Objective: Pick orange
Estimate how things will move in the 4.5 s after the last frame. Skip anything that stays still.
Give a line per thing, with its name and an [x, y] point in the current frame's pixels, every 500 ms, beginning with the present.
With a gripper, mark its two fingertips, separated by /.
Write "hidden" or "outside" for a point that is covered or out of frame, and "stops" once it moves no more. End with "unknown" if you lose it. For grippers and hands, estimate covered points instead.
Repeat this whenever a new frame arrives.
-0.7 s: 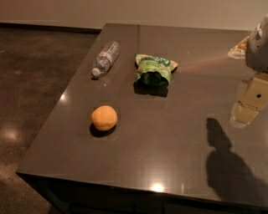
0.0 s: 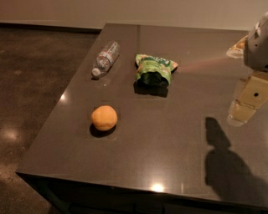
orange: [104, 118] [104, 118] [104, 118] [104, 118] [104, 118] [104, 118] [104, 118] [105, 116] [111, 106] [116, 96]
robot gripper: [234, 123]/[229, 54] [198, 123]/[198, 62] [166, 129]/[169, 70] [139, 138]/[143, 79] [121, 146]/[125, 86] [109, 151]/[113, 92] [103, 145]/[106, 101] [104, 134]/[106, 104] [110, 120]/[112, 94] [115, 110]/[118, 84]

